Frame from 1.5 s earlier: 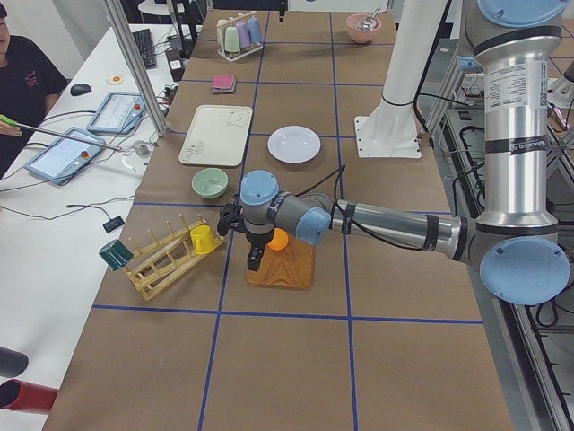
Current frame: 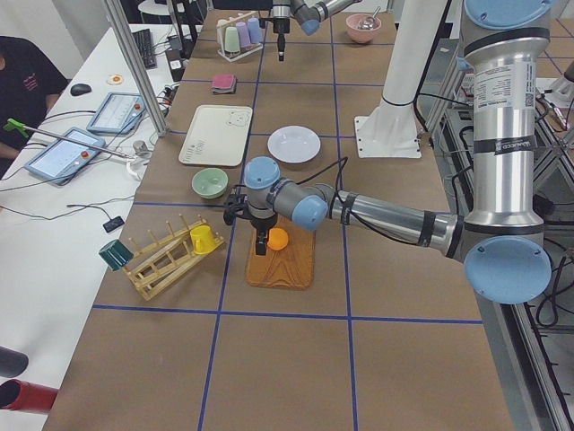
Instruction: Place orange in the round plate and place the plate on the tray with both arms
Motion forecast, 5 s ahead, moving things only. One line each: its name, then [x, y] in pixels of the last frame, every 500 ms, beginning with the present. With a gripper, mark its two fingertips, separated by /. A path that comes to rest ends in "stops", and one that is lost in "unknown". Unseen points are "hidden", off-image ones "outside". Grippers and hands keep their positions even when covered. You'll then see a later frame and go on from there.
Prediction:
orange: [278, 239] [278, 239] [278, 239] [278, 239] [278, 237] [277, 236] [277, 221] [275, 181] [286, 149] [295, 144] [297, 145]
robot's left gripper: [263, 253]/[267, 227] [271, 245]/[272, 221] [276, 244]/[276, 222] [274, 248]/[274, 227] [274, 251]/[274, 230] [275, 248]/[274, 230] [272, 235]/[271, 218] [269, 192]/[266, 176] [286, 158]/[282, 144] [299, 150]/[296, 137] [297, 150]/[294, 137]
robot's right gripper: [281, 59]/[282, 59] [286, 74]/[289, 77] [290, 81]/[292, 85] [293, 84]/[294, 88] [293, 85]/[295, 88] [293, 86]/[295, 90] [294, 92]/[296, 97] [291, 103]/[293, 107] [290, 108]/[292, 112] [294, 113]/[296, 116] [297, 116]/[299, 120]

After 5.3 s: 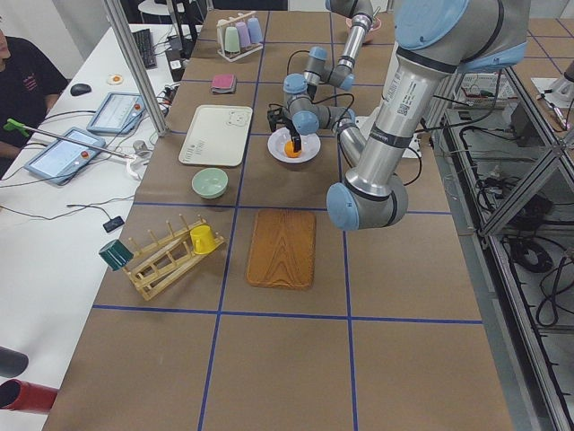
orange: [293, 149] [294, 151] [295, 152] [294, 154] [287, 154] [259, 144] [227, 132] [211, 126] [213, 128] stops
white round plate: [294, 145] [294, 146] [293, 148] [291, 149] [288, 147] [262, 138] [233, 127] [219, 122] [220, 124] stops
robot's left gripper: [296, 152]/[293, 135] [291, 152]/[288, 135] [289, 153]/[286, 136] [285, 153]/[282, 136] [277, 153]/[276, 134] [263, 172]/[266, 152] [258, 191]/[264, 171] [256, 194]/[263, 174] stops
robot's right gripper: [297, 121]/[298, 123] [296, 124]/[298, 126] [295, 128]/[297, 130] [293, 129]/[294, 130] [290, 125]/[290, 125] [274, 116]/[274, 116] [239, 105]/[240, 106] [231, 108]/[231, 108] [231, 110]/[232, 111] [232, 112]/[238, 113] [249, 91]/[252, 83]

